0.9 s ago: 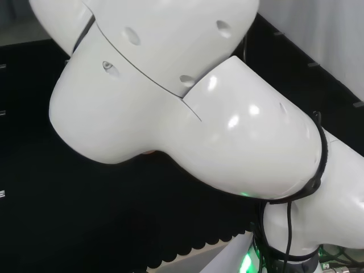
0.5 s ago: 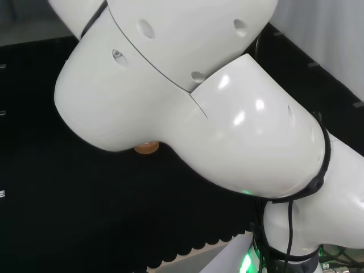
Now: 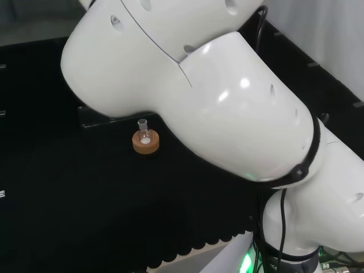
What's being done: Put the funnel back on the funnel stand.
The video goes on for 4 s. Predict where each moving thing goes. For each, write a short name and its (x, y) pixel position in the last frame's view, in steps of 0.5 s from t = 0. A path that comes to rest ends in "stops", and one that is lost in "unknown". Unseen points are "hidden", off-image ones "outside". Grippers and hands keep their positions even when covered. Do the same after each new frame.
robot's hand: (166, 45) (186, 29) (188, 17) (184, 22) (186, 28) (187, 36) (187, 37) (182, 26) (179, 21)

